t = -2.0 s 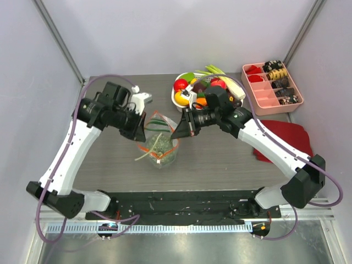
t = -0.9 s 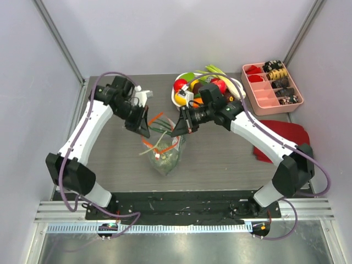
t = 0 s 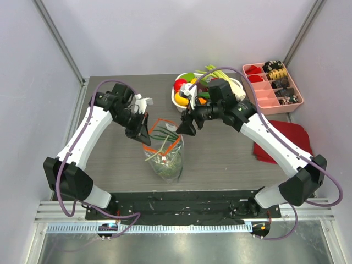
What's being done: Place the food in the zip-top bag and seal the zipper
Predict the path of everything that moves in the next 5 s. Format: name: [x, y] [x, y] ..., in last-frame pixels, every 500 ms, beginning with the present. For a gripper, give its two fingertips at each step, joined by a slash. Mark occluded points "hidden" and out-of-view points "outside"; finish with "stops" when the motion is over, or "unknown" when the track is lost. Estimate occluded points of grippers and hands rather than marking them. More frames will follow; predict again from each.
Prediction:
clear zip-top bag with orange zipper: [164, 150] [164, 150] [164, 150] [164, 149] [164, 149] [162, 145] [162, 143] [160, 138] [154, 139] stops
green onion: [162, 141] [162, 141] [162, 141] [163, 143] [163, 145] [162, 143] [161, 140] [160, 135] [154, 138] stops
round green netted melon: [168, 164] [168, 164] [168, 164] [167, 163] [167, 161] [163, 158] [161, 156] [160, 151] [154, 154] stops
robot's left gripper: [150, 144]/[151, 144] [151, 142]/[151, 143] [151, 142]/[151, 142] [151, 142]/[151, 142] [151, 143]/[151, 143] [151, 138]/[152, 138] [151, 138]/[151, 138] [144, 129]/[144, 129] [147, 131]/[147, 131] stops
robot's right gripper: [176, 132]/[180, 120] [157, 163]/[153, 149] [153, 159]/[150, 153] [153, 146]/[153, 146] [165, 134]/[165, 134] [168, 131]/[178, 117] [181, 129]/[185, 126] [175, 121]/[175, 120] [188, 101]/[200, 94] [206, 93]/[216, 84] [205, 100]/[212, 91]

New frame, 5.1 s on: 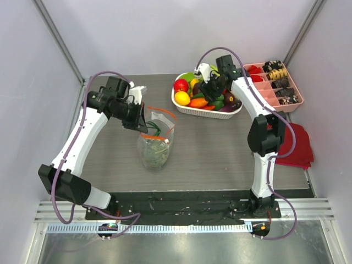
green onion: [156, 137] [156, 137] [156, 138] [156, 138] [156, 145] [157, 151] [157, 150] [155, 142] stops
green cucumber: [208, 96] [207, 92] [201, 88] [179, 120] [170, 126] [165, 128] [161, 132] [159, 136] stops
robot's left gripper: [147, 131]/[147, 131] [147, 131]/[147, 131] [147, 131]/[147, 131] [148, 131]/[148, 131] [153, 136]/[153, 136] [154, 138]/[155, 138] [155, 139]/[155, 139] [149, 133]/[150, 133] stops
robot's right gripper: [206, 100]/[211, 92] [209, 97]/[211, 93] [200, 91]/[203, 86] [177, 125]/[181, 122] [168, 128]/[173, 126] [162, 124]/[167, 126] [152, 121]/[167, 124] [190, 92]/[204, 89] [194, 87]/[208, 80] [193, 91]/[207, 84] [193, 94]/[205, 87]

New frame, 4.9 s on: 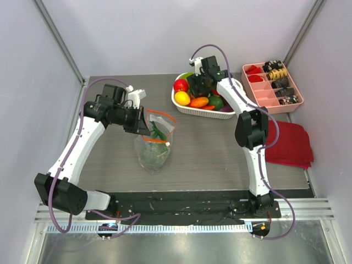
dark maroon fruit: [200, 90] [194, 78] [171, 102] [157, 126] [161, 130] stops
bright red round fruit: [218, 87] [218, 87] [218, 87] [218, 87] hidden [218, 87] [218, 87] [218, 87] [217, 88] [194, 85] [167, 120]
robot's right gripper: [193, 94]/[205, 88] [194, 83]/[207, 77] [165, 110]/[170, 97] [154, 132]/[161, 117] [175, 102]/[187, 91] [211, 90]/[227, 83] [209, 89]/[225, 83] [209, 89]/[224, 83] [213, 88]/[223, 84] [198, 80]/[208, 76] [164, 118]/[170, 113]

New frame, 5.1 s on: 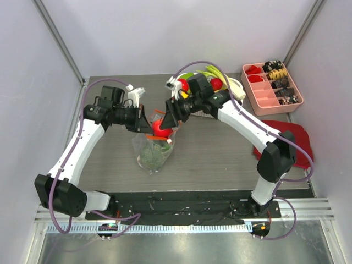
clear zip-top bag with orange zipper: [156, 141] [155, 143] [155, 143] [162, 138] [174, 139] [174, 140] [173, 138] [173, 138] [175, 137] [176, 140] [175, 145]
green onion: [156, 142] [155, 144] [156, 144] [166, 139] [176, 142] [176, 143] [176, 139] [176, 138] [177, 137] [177, 140] [177, 147]
round green netted melon: [152, 156] [151, 157] [150, 158] [163, 151] [174, 151] [173, 151] [171, 151] [171, 151] [172, 151] [171, 153] [167, 158]
green cucumber: [161, 141] [160, 143] [161, 144] [170, 147] [180, 152] [180, 153] [180, 151] [180, 151] [180, 151] [179, 153] [176, 158]
dark maroon fruit: [163, 130] [162, 132] [163, 132] [171, 131] [180, 135] [180, 136] [180, 133] [180, 133] [181, 133] [183, 136] [184, 144]
bright red round fruit: [162, 128] [159, 138] [158, 142] [159, 141] [164, 142] [167, 143] [165, 142] [165, 142] [167, 141] [170, 139] [173, 139]
robot's left gripper: [153, 131]/[153, 131] [152, 133]/[152, 133] [152, 134]/[152, 134] [150, 131]/[150, 131] [167, 127]/[167, 127] [170, 130]/[172, 131] [138, 139]/[150, 153] [153, 152]/[161, 164] [163, 146]/[169, 155] [166, 144]/[167, 145] [163, 149]/[164, 150]
robot's right gripper: [161, 128]/[167, 123] [168, 122]/[178, 114] [176, 126]/[186, 122] [176, 130]/[176, 130] [175, 137]/[175, 137] [178, 134]/[178, 134] [183, 130]/[183, 130] [183, 130]/[183, 130] [183, 130]/[183, 130] [183, 129]/[184, 130] [188, 133]/[196, 122]

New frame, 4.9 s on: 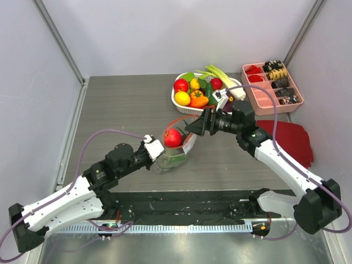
clear zip-top bag with orange zipper: [176, 144] [173, 149] [173, 149] [174, 147] [175, 148] [175, 149] [176, 151] [176, 152] stops
green onion: [178, 146] [174, 152] [174, 151] [174, 151] [175, 151] [175, 152] [177, 154] stops
round green netted melon: [169, 157] [164, 159] [164, 161] [164, 159] [162, 157] [161, 157] [162, 158] [162, 159] [161, 160] stops
green cucumber: [177, 157] [174, 160] [176, 160] [175, 157] [174, 157] [174, 158] [175, 160] [175, 162] [175, 163] stops
dark maroon fruit: [184, 142] [184, 150] [185, 150] [186, 150] [186, 153] [186, 154] [188, 157] [188, 159] stops
bright red round fruit: [173, 138] [174, 140] [174, 140] [176, 138] [179, 139] [180, 140] [181, 142] [181, 143] [182, 145] stops
robot's left gripper: [164, 148]/[165, 149] [164, 147]/[165, 148] [165, 148]/[166, 149] [153, 138]/[163, 151] [159, 135]/[167, 146] [158, 134]/[166, 148] [166, 137]/[169, 143] [168, 141]/[169, 142] [167, 144]/[167, 144] stops
robot's right gripper: [185, 128]/[194, 125] [175, 151]/[175, 135] [170, 152]/[170, 143] [172, 142]/[172, 141] [172, 140]/[172, 140] [172, 142]/[172, 142] [172, 144]/[172, 144] [172, 150]/[175, 139] [167, 142]/[170, 123] [163, 143]/[164, 135] [163, 140]/[163, 139]

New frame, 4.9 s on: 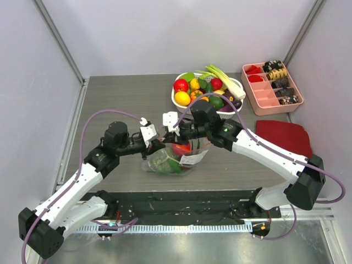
clear zip-top bag with orange zipper: [176, 155] [172, 153] [172, 151] [172, 148] [172, 147] [173, 147] [169, 154] [168, 158] [168, 156] [166, 152] [166, 151]
green onion: [177, 157] [172, 155] [171, 153] [169, 150] [169, 149] [169, 149] [163, 155] [161, 159] [160, 158] stops
round green netted melon: [160, 162] [156, 159] [156, 155] [156, 152] [156, 150] [157, 150] [154, 154] [153, 160] stops
green cucumber: [173, 164] [169, 162] [168, 159] [167, 156] [165, 156] [165, 156] [159, 164] [162, 167] [168, 162] [169, 156] [169, 156]
dark maroon fruit: [186, 160] [182, 159] [182, 156] [181, 154] [180, 154] [180, 155] [174, 164] [175, 166] [178, 161] [178, 157] [178, 157]
bright red round fruit: [181, 147] [177, 145] [177, 143] [177, 141] [175, 141] [176, 142] [171, 148] [172, 149] [174, 146] stops
robot's left gripper: [165, 145]/[165, 145] [162, 141]/[162, 141] [161, 140]/[161, 140] [155, 136]/[155, 136] [148, 134]/[148, 134] [149, 136]/[149, 137] [147, 139]/[147, 139] [146, 146]/[146, 146] [151, 139]/[152, 139] [132, 128]/[149, 134] [124, 122]/[142, 128]
robot's right gripper: [163, 140]/[163, 139] [168, 136]/[168, 135] [177, 137]/[177, 136] [194, 137]/[194, 136] [208, 139]/[209, 138] [210, 137]/[210, 137] [204, 153]/[204, 152] [200, 167]/[200, 166] [203, 139]/[203, 139] [199, 139]/[205, 127] [208, 129]/[222, 117]

